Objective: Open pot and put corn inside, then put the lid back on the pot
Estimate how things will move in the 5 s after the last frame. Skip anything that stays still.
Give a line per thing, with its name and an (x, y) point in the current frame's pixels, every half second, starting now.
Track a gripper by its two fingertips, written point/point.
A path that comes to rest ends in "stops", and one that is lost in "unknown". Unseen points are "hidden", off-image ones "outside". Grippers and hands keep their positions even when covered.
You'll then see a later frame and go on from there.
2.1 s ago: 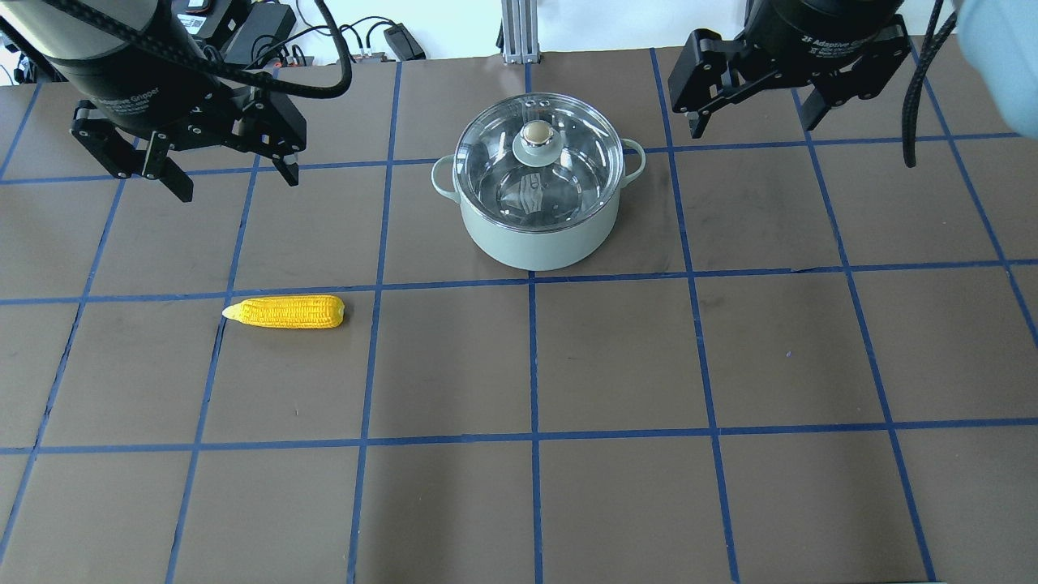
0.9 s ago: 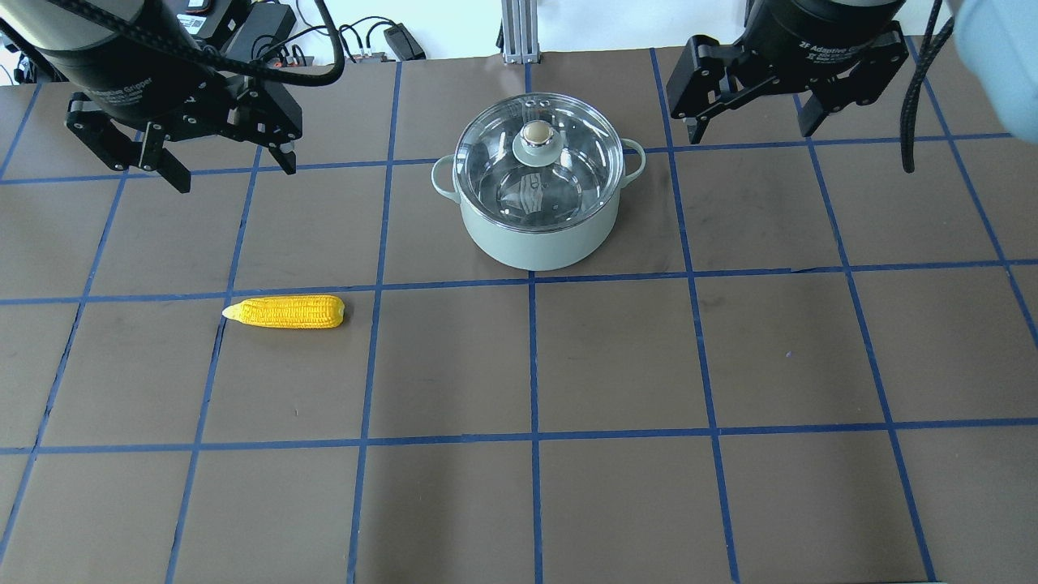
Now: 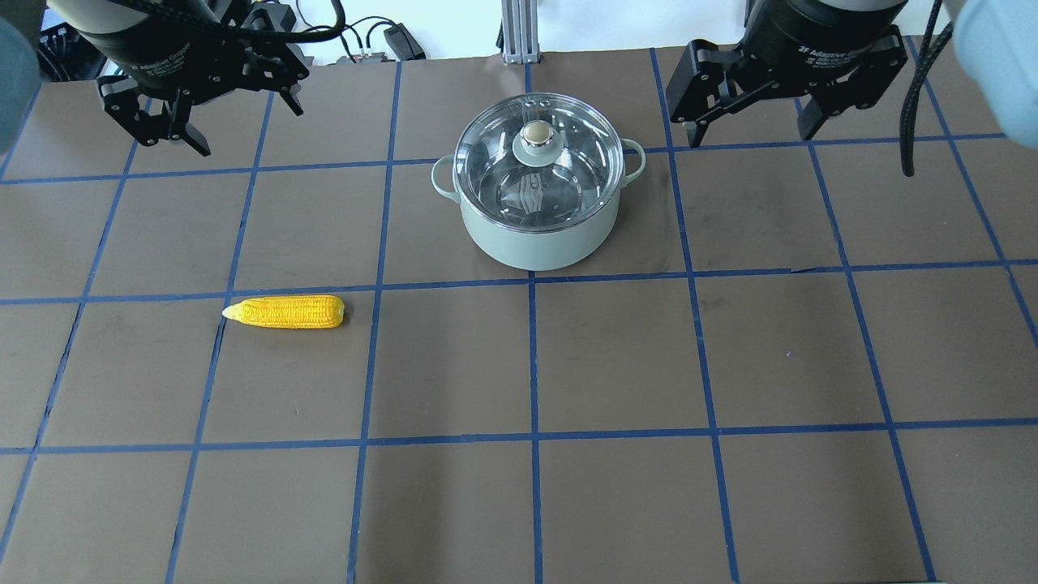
robot's left gripper: (210, 147)/(294, 110) (209, 191)/(276, 134) (188, 247)/(231, 181) (223, 277)/(237, 215) (240, 285)/(251, 229) (265, 307)/(272, 253) (279, 320)/(286, 268) (274, 318)/(284, 267) (274, 325)/(284, 274) (278, 332)/(288, 281) (280, 335)/(290, 285)

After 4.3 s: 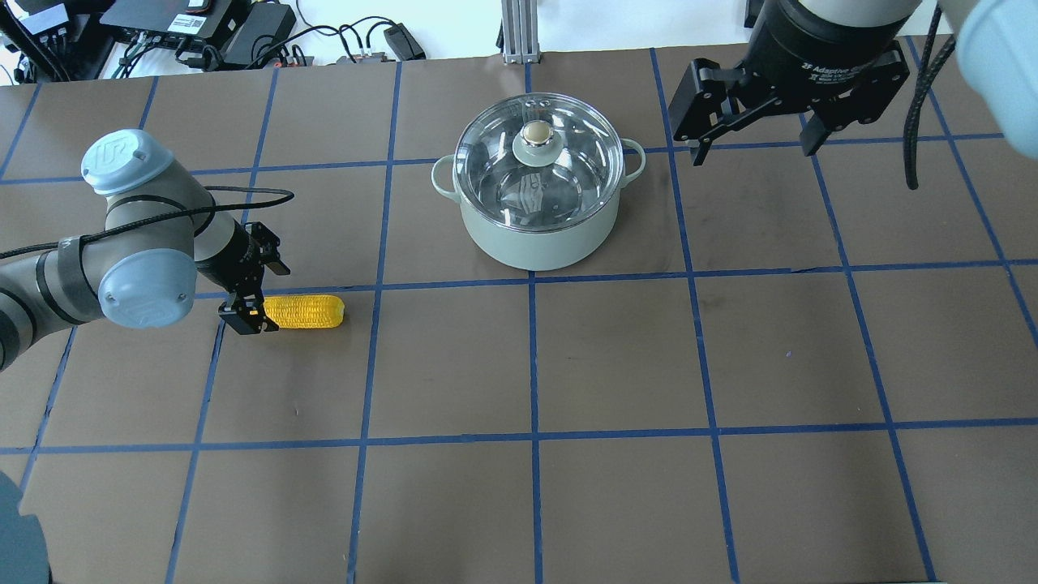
robot's left gripper: (276, 328)/(286, 277) (279, 334)/(290, 284) (281, 336)/(291, 286) (282, 337)/(292, 287) (283, 341)/(294, 291) (284, 339)/(294, 294) (291, 331)/(296, 307) stops
robot's right gripper: (700, 154)/(801, 146) (699, 155)/(800, 147) (699, 155)/(800, 147) (699, 155)/(800, 148) (698, 155)/(800, 148) (699, 155)/(800, 147) (699, 155)/(800, 147) (698, 155)/(800, 148) (676, 130)/(771, 125) (591, 66)/(668, 73) (512, 105)/(580, 106)

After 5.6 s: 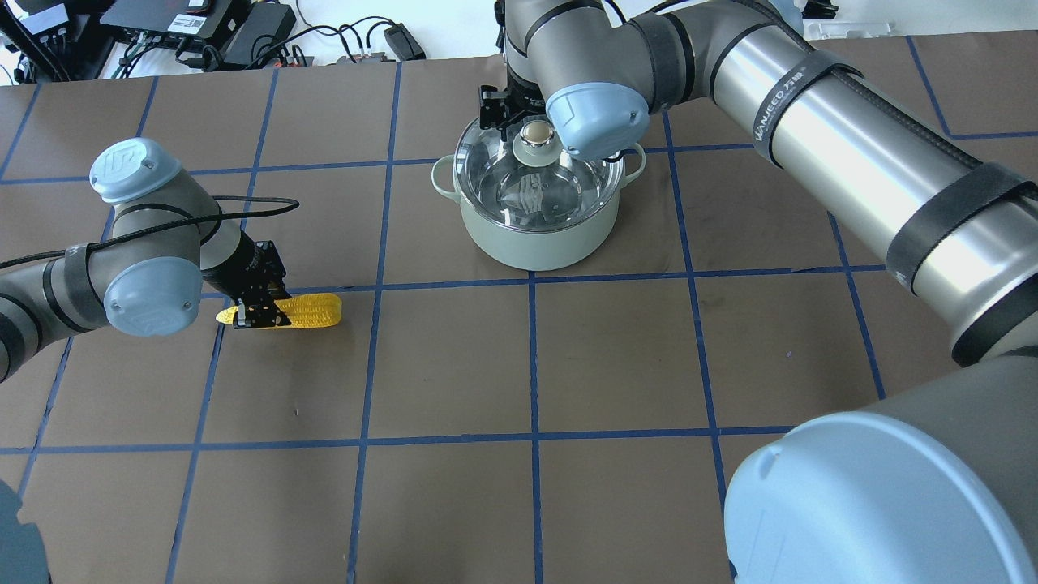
yellow corn cob: (282, 311) (282, 315) (278, 316) (258, 252) (292, 184) (349, 154) (447, 111) (504, 110) (519, 118) (529, 126) (535, 142)
glass pot lid with knob: (539, 159) (539, 159) (545, 151) (632, 128) (715, 142) (754, 155) (765, 159) stops
robot's left gripper: (288, 322)/(291, 305) (288, 327)/(291, 310) (278, 324)/(282, 307) (251, 268)/(254, 251) (293, 197)/(295, 177) (383, 157)/(384, 136) (462, 117)/(463, 97) (509, 120)/(509, 101) (523, 130)/(521, 111) (537, 137)/(535, 119) (538, 143)/(536, 125)
robot's right gripper: (510, 133)/(570, 129) (521, 137)/(559, 134) (530, 114)/(565, 111) (592, 75)/(634, 70) (693, 105)/(744, 97) (739, 119)/(791, 113) stops

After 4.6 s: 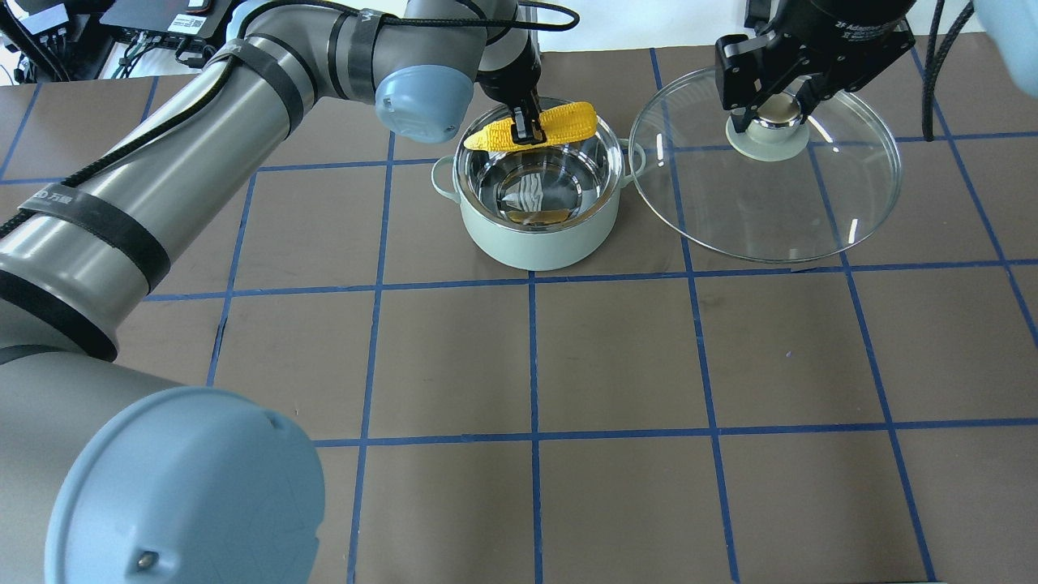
yellow corn cob: (532, 128) (536, 146) (539, 165) (542, 177) stops
glass pot lid with knob: (766, 159) (764, 159) (763, 159) (761, 157) (753, 144) (689, 131) (586, 138) (546, 150) (534, 155) stops
robot's left gripper: (538, 139)/(536, 121) (538, 144)/(536, 126) (537, 149)/(534, 118) (537, 151)/(530, 96) (518, 128)/(517, 66) (419, 127)/(431, 63) (323, 180)/(359, 119) (308, 196)/(355, 142) stops
robot's right gripper: (742, 122)/(793, 116) (741, 122)/(792, 116) (739, 122)/(790, 115) (738, 121)/(789, 115) (730, 105)/(780, 98) (660, 90)/(704, 85) (543, 113)/(581, 109) (520, 130)/(555, 128) stops

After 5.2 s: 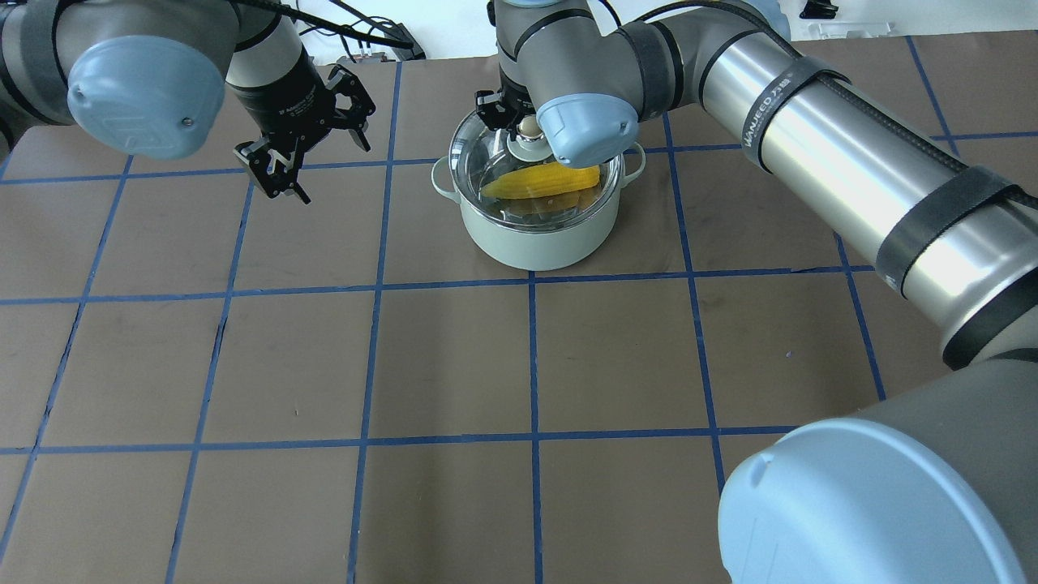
robot's left gripper: (307, 197)/(361, 149) (292, 184)/(361, 151) (231, 185)/(316, 170) (213, 194)/(303, 181) (213, 190)/(304, 183) (197, 181)/(291, 177) stops
robot's right gripper: (519, 132)/(552, 129) (523, 131)/(556, 127) (523, 132)/(557, 129) (523, 131)/(556, 128) (523, 133)/(556, 130) (522, 134)/(555, 131) (523, 135)/(556, 132) (524, 140)/(557, 137) (524, 141)/(558, 138) (513, 133)/(573, 128) (563, 108)/(636, 104)

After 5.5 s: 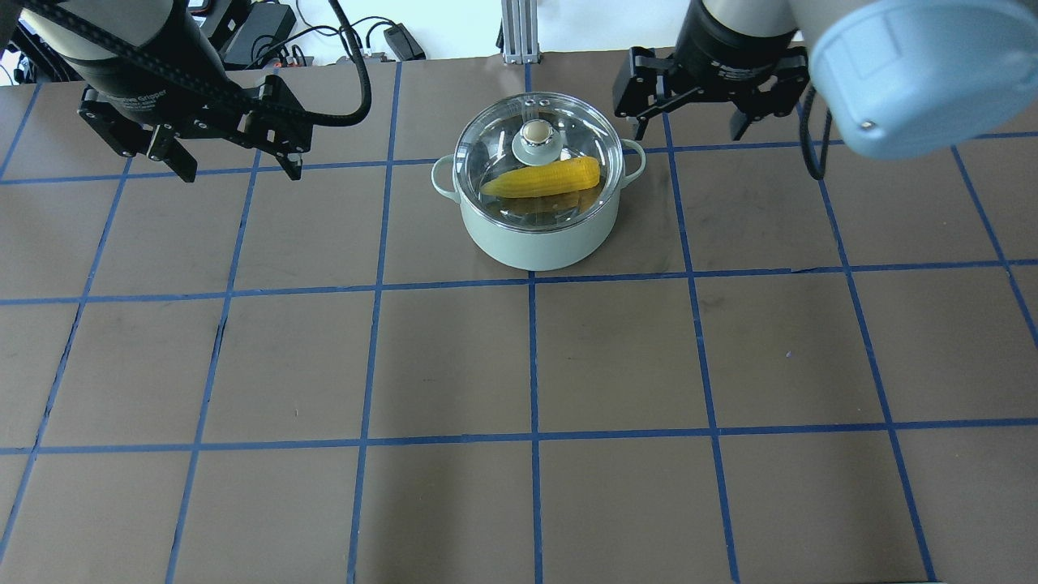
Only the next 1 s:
robot's right gripper: (662, 141)/(754, 143) (681, 155)/(778, 158) (687, 160)/(784, 162)

